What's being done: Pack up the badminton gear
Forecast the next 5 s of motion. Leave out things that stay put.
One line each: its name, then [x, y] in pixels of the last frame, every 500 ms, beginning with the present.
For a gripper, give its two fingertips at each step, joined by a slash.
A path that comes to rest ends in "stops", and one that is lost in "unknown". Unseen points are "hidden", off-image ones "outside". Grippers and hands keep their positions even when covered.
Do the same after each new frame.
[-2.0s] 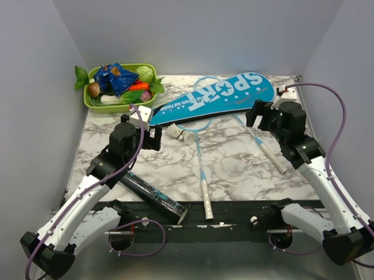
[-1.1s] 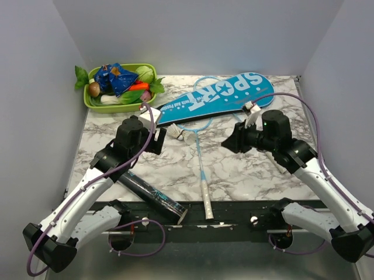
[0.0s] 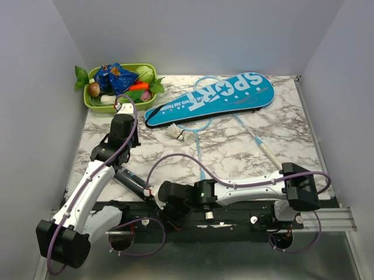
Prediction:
black shuttlecock tube: [148, 193] [149, 192] [153, 169] [157, 151] [160, 152] [162, 152] [161, 152] [158, 154] [159, 157] [161, 155] [164, 154]
blue racket with white grip: [200, 156] [200, 156] [202, 156] [204, 156] [205, 156] stops
robot's left gripper: [133, 135]/[133, 135] [132, 134]/[132, 134] [137, 134]/[137, 134] [146, 135]/[151, 136] [169, 130]/[180, 139] [173, 131]/[181, 140] [156, 130]/[156, 130] [147, 140]/[147, 140] [147, 150]/[147, 150] [149, 140]/[158, 143] [169, 139]/[178, 148]
robot's right gripper: [166, 233]/[166, 233] [165, 229]/[165, 229] [178, 202]/[178, 202] [188, 181]/[188, 181] [187, 180]/[199, 172] [193, 191]/[195, 189] [188, 189]/[188, 189] [193, 174]/[193, 174] [198, 164]/[198, 164] [191, 161]/[203, 157] [203, 173]/[217, 165]

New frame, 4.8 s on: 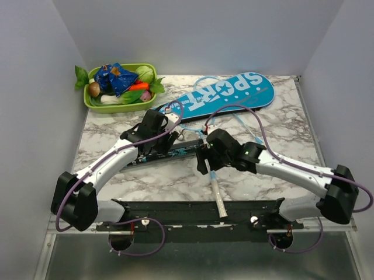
black shuttlecock tube: [164, 154] [164, 154] [164, 154] [168, 155] [171, 157] [172, 159] [169, 163] [163, 169] [162, 182] [162, 185] [162, 185]
robot's left gripper: [160, 140]/[171, 148] [176, 140]/[183, 151] [182, 143]/[188, 154] [187, 144]/[192, 156] [189, 147]/[195, 160] [190, 151]/[195, 163] [186, 148]/[192, 160] [183, 149]/[190, 162] [186, 165]/[191, 180] [187, 167]/[191, 183] [187, 168]/[191, 184]
robot's right gripper: [198, 168]/[213, 161] [209, 181]/[224, 170] [212, 185]/[226, 174] [212, 188]/[226, 178] [213, 189]/[227, 180] [213, 189]/[227, 180] [215, 168]/[231, 160] [223, 158]/[237, 148] [211, 169]/[218, 159] [201, 166]/[205, 161] [198, 165]/[200, 162]

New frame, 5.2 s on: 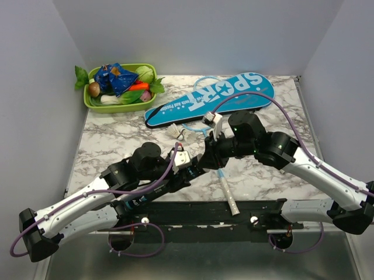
white shuttlecock: [188, 135] [188, 135] [188, 135] [188, 135] [188, 135] [188, 135] [188, 135] [188, 135] [188, 135] [189, 134] [193, 128]
robot's left gripper: [187, 168]/[191, 184] [188, 169]/[192, 185] [188, 168]/[193, 184] [187, 167]/[192, 182] [185, 165]/[190, 181] [184, 164]/[190, 180] [183, 163]/[190, 178] [181, 161]/[188, 176] stops
robot's right gripper: [197, 165]/[199, 163] [200, 167]/[200, 167] [210, 169]/[210, 169] [230, 151]/[230, 151] [236, 149]/[236, 149] [232, 149]/[239, 150] [215, 134]/[223, 136] [190, 134]/[199, 139] [186, 127]/[194, 135] [185, 129]/[189, 134] [191, 129]/[191, 129]

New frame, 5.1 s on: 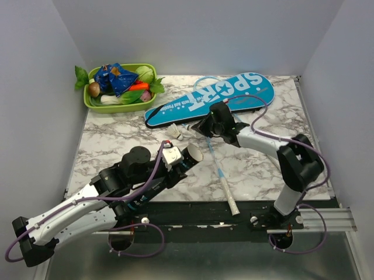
white shuttlecock: [194, 128] [211, 126] [223, 149] [217, 154] [207, 160] [202, 162] hidden hidden hidden hidden hidden
robot's left gripper: [180, 160]/[187, 175] [186, 165]/[192, 180] [187, 167]/[193, 182] [187, 167]/[192, 182] [187, 167]/[192, 183] [187, 167]/[192, 183] [186, 168]/[191, 184] [186, 168]/[191, 184] [186, 168]/[191, 184] [182, 164]/[189, 179] [169, 151]/[180, 164]
robot's right gripper: [193, 128]/[193, 128] [217, 122]/[217, 122] [227, 151]/[227, 151] [219, 156]/[219, 156] [207, 163]/[207, 163] [195, 168]/[195, 168] [192, 170]/[193, 169] [199, 166]/[203, 162] [203, 154]/[208, 151] [195, 122]/[202, 122] [176, 115]/[186, 114]

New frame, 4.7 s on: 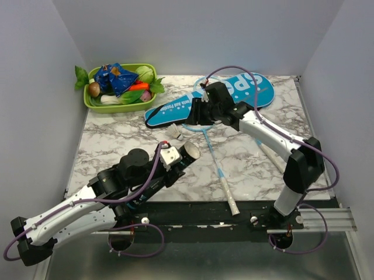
black shuttlecock tube: [159, 178] [152, 173] stops
white shuttlecock: [175, 132] [175, 132] [175, 132] [176, 134] [181, 141] [181, 143] [181, 143] [181, 143] [179, 136] [178, 132] [179, 133]
robot's left gripper: [177, 157]/[185, 172] [163, 148]/[175, 161] stops
robot's right gripper: [186, 122]/[195, 122] [171, 114]/[178, 113] [167, 120]/[167, 120] [168, 124]/[168, 124] [178, 132]/[178, 132] [188, 137]/[188, 137] [190, 145]/[190, 145] [187, 155]/[187, 155] [188, 144]/[188, 144] [195, 135]/[195, 135] [178, 130]/[178, 130]

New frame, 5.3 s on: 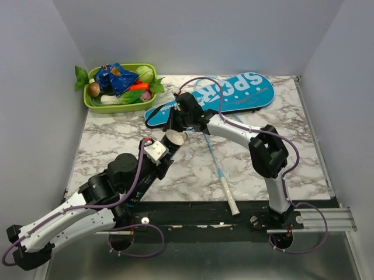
black shuttlecock tube: [150, 171] [150, 171] [150, 171] [150, 171] [150, 172] [150, 172] [150, 172] [150, 172] [150, 172] [153, 173] [158, 178]
white shuttlecock: [180, 135] [181, 138] hidden [196, 137] [197, 137] [198, 138] [198, 138] [198, 138] [199, 136] [203, 133] [218, 138]
robot's left gripper: [161, 147]/[173, 159] [161, 147]/[173, 159] [161, 147]/[173, 159] [161, 147]/[173, 159] [161, 147]/[174, 160] [162, 148]/[174, 160] [162, 148]/[174, 160] [162, 148]/[174, 161] [162, 148]/[174, 161] [163, 148]/[175, 161] [175, 155]/[184, 169]
robot's right gripper: [163, 131]/[163, 131] [165, 145]/[165, 145] [178, 150]/[178, 150] [192, 145]/[192, 145] [196, 147]/[200, 147] [198, 148]/[204, 151] [195, 133]/[200, 137] [197, 132]/[201, 136] [199, 134]/[199, 134] [202, 127]/[202, 127] [221, 141]/[221, 141]

